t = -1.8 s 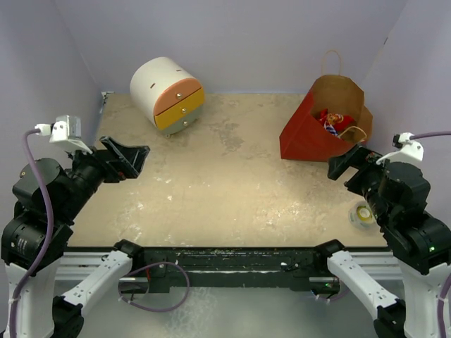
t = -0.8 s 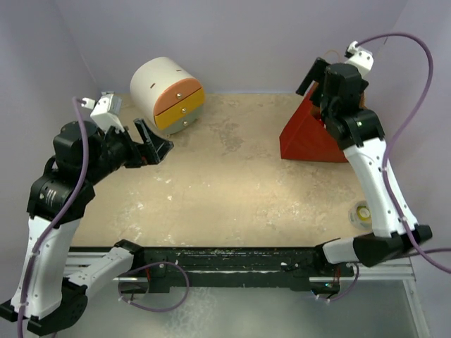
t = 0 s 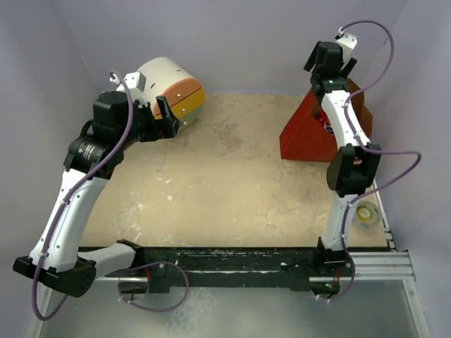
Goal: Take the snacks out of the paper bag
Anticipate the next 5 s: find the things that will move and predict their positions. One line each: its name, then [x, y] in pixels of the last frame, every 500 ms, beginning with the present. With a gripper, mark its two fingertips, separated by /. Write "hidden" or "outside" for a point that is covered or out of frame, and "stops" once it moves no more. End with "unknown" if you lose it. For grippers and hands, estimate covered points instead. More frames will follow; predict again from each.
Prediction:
red paper bag: [325, 123] [325, 123] [323, 125] [316, 131] [279, 147] [233, 166] [228, 168] [228, 168] [228, 168] [227, 167] [222, 166]
red chip bag: [332, 127] [332, 127] [329, 129] [314, 132] [274, 150] [229, 174] [224, 176] [224, 176] [224, 176] [223, 176] [219, 174]
robot's left gripper: [153, 124]/[180, 122] [154, 120]/[181, 117] [158, 121]/[184, 117] [153, 130]/[179, 126] [148, 147]/[170, 141] [154, 168]/[173, 159] [160, 177]/[179, 165] [151, 181]/[172, 165] [146, 184]/[168, 170] [168, 177]/[181, 170] [175, 160]/[175, 160]
robot's right gripper: [317, 63]/[338, 74] [317, 64]/[326, 68] [307, 66]/[307, 66] [278, 87]/[278, 87] [223, 145]/[223, 145] [186, 171]/[196, 168] [217, 164]/[240, 157] [258, 132]/[288, 132] [270, 116]/[296, 118] [264, 119]/[278, 120] [256, 119]/[256, 119]

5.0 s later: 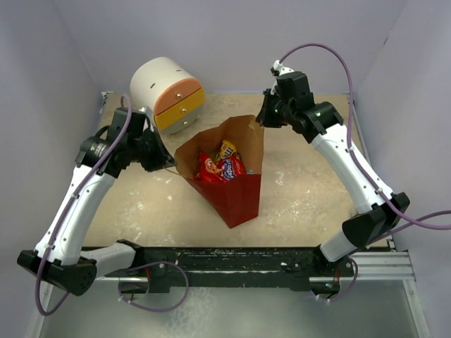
red paper bag: [224, 167] [205, 168] [193, 170] [190, 171] [191, 166] [186, 156] [189, 166] [191, 168] stops
red chip bag: [221, 175] [200, 172] [188, 172] [188, 171] [191, 166] [186, 156] [189, 161] [190, 162] stops
yellow M&M's packet: [225, 151] [206, 153] [196, 156] [202, 160] [208, 159] [207, 153] [211, 157] [212, 159] [213, 160] hidden hidden
silver snack packet: [248, 174] hidden hidden [199, 190] hidden [165, 162] [187, 184] [189, 186] stops
robot's left gripper: [176, 162]/[176, 162] [167, 144]/[167, 144] [160, 129]/[160, 129] [183, 127]/[183, 127] [172, 114]/[172, 114] [190, 119]/[190, 119] [195, 119]/[195, 119] [198, 121]/[198, 121] [201, 120]/[201, 120] stops
robot's right gripper: [257, 119]/[257, 119] [231, 130]/[231, 130] [219, 145]/[219, 145] [230, 164]/[230, 164] [211, 158]/[211, 158] [214, 184]/[215, 183] [232, 191]/[241, 184] [223, 168]/[241, 154] [194, 163]/[210, 157] [191, 161]/[206, 160] [186, 154]/[203, 155]

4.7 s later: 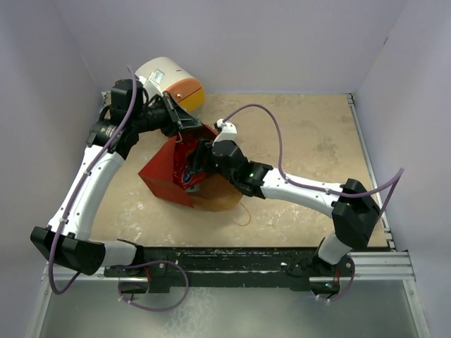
red paper bag: [192, 170] [192, 170] [190, 171] [193, 176] [199, 177] [198, 179] [200, 176] [199, 169] [191, 167] [202, 176] [204, 177]
red chip bag: [192, 165] [192, 165] [191, 165] [192, 172] [196, 174] [200, 158] [217, 144] [256, 128] [303, 128] [314, 146] [329, 165]
yellow M&M's packet: hidden hidden hidden hidden hidden hidden hidden [195, 153] [183, 149] [195, 156] [197, 156]
silver snack packet: [191, 187] [191, 187] [191, 188] [196, 196] [203, 199] [202, 192] hidden hidden hidden hidden hidden
robot's left gripper: [201, 123]/[201, 123] [202, 124]/[202, 124] [201, 125]/[201, 125] [195, 123]/[195, 123] [190, 128]/[190, 128] [186, 126]/[186, 126] [183, 127]/[183, 127] [176, 124]/[176, 124] [170, 129]/[170, 129] [190, 135]/[190, 135] [195, 135]/[195, 135]
robot's right gripper: [188, 158]/[204, 157] [185, 153]/[201, 154] [182, 151]/[191, 152] [188, 160]/[188, 160] [194, 160]/[194, 160] [192, 144]/[192, 144] [219, 126]/[219, 126] [269, 100]/[269, 100] [323, 101]/[323, 101] [330, 125]/[330, 125] [346, 146]/[346, 146]

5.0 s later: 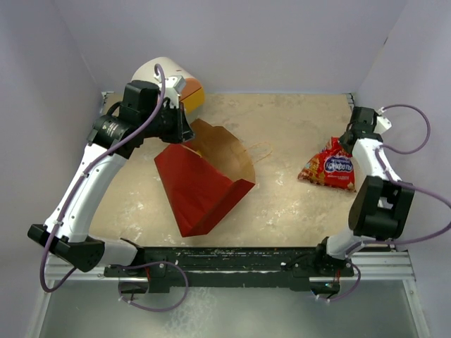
red paper bag: [204, 177] [205, 177] [204, 177] [202, 175] [194, 172] [174, 177] [177, 185] stops
yellow M&M's packet: [197, 156] [197, 156] [196, 155] [194, 155] [189, 153] [182, 154] [191, 161] [192, 163] [191, 163] [189, 163] hidden
yellow candy packet: hidden hidden hidden hidden hidden [176, 166] [182, 176] [183, 178] [183, 178] [182, 179] hidden
robot's left gripper: [195, 135]/[195, 135] [190, 132]/[190, 132] [192, 133]/[192, 133] [193, 136]/[193, 136] [174, 118]/[174, 118] [186, 136]/[186, 136] [189, 149]/[189, 149] [186, 153]/[186, 153] [184, 152]/[184, 152] stops
robot's right gripper: [347, 146]/[347, 146] [349, 121]/[368, 138] [275, 128]/[296, 133] [257, 146]/[272, 151] [243, 167]/[243, 167] [214, 183]/[215, 183] [215, 200]/[221, 198] [238, 202]/[259, 193] [209, 192]/[217, 164] [198, 192]/[192, 171] [193, 176]/[190, 163]

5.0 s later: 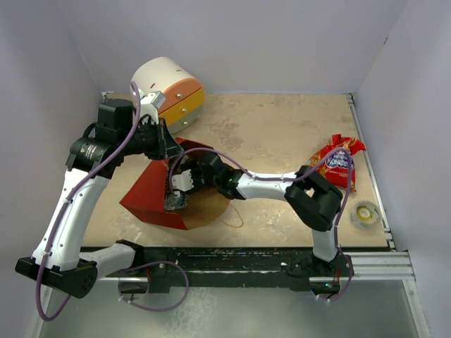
red paper bag: [178, 186] [178, 184] [182, 189] [192, 197] [193, 189] [196, 168] [202, 167] [222, 168] [218, 167] [210, 169] [209, 172]
yellow M&M's packet: hidden hidden [189, 179] [203, 188] [213, 168] [253, 117] [290, 102] [309, 119] [306, 138] [294, 152] [294, 152]
yellow candy packet: hidden hidden [185, 186] [199, 193] [201, 187] [192, 163] hidden hidden hidden hidden hidden
purple candy packet: [171, 179] [171, 177] [172, 182] [181, 187] [183, 184] [183, 158] hidden hidden hidden hidden hidden
silver snack packet: [175, 201] [177, 198] [177, 203] [184, 209] [182, 204] [199, 180] hidden hidden hidden hidden hidden
robot's left gripper: [184, 150]/[184, 150] [183, 150]/[183, 150] [185, 148]/[185, 148] [188, 145]/[188, 145] [185, 141]/[185, 141] [172, 121]/[172, 121] [195, 129]/[195, 129] [199, 130]/[199, 130] [192, 130]/[192, 130] [192, 135]/[192, 135] [187, 142]/[187, 142]
robot's right gripper: [193, 175]/[190, 162] [194, 165]/[194, 164] [198, 173]/[198, 173] [209, 185]/[209, 185] [221, 166]/[221, 166] [268, 115]/[268, 115] [298, 102]/[298, 102] [314, 120]/[314, 120] [308, 132]/[314, 135] [278, 139]/[295, 143] [258, 131]/[271, 136]

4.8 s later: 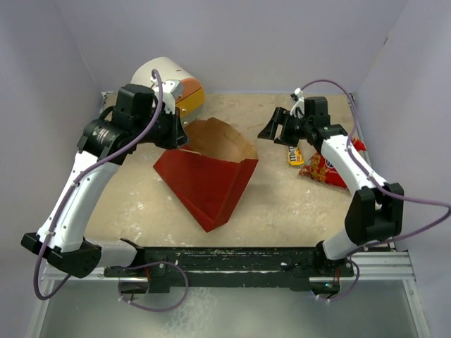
red paper bag: [209, 171] [207, 174] [189, 172] [175, 172] [179, 185] [180, 192] [180, 192] [181, 192] [182, 192] [182, 191] [180, 189]
yellow candy packet: hidden hidden [173, 165] [178, 169] [186, 178] [187, 183] [187, 183] [187, 183] [188, 183] [189, 181] [185, 177]
purple candy packet: hidden hidden [166, 160] [172, 165] [178, 177] [178, 182] [178, 182] [178, 182] [179, 182] hidden hidden
silver snack packet: hidden hidden [178, 181] [179, 187] [179, 199] [178, 205] [178, 205] [178, 205] [180, 206] hidden hidden
robot's left gripper: [189, 139]/[189, 139] [186, 143]/[186, 143] [164, 135]/[164, 135] [175, 115]/[175, 115] [185, 152]/[185, 152] [185, 157]/[185, 157] [186, 156]/[186, 156] [187, 157]/[187, 157] [189, 159]/[189, 159] [189, 161]/[189, 161] [186, 164]/[186, 164]
robot's right gripper: [259, 136]/[274, 141] [252, 133]/[259, 136] [247, 146]/[247, 146] [205, 186]/[205, 186] [216, 204]/[223, 203] [234, 200]/[251, 194] [215, 186]/[230, 178] [192, 205]/[201, 205] [186, 207]/[197, 210] [184, 206]/[192, 210] [185, 200]/[185, 200]

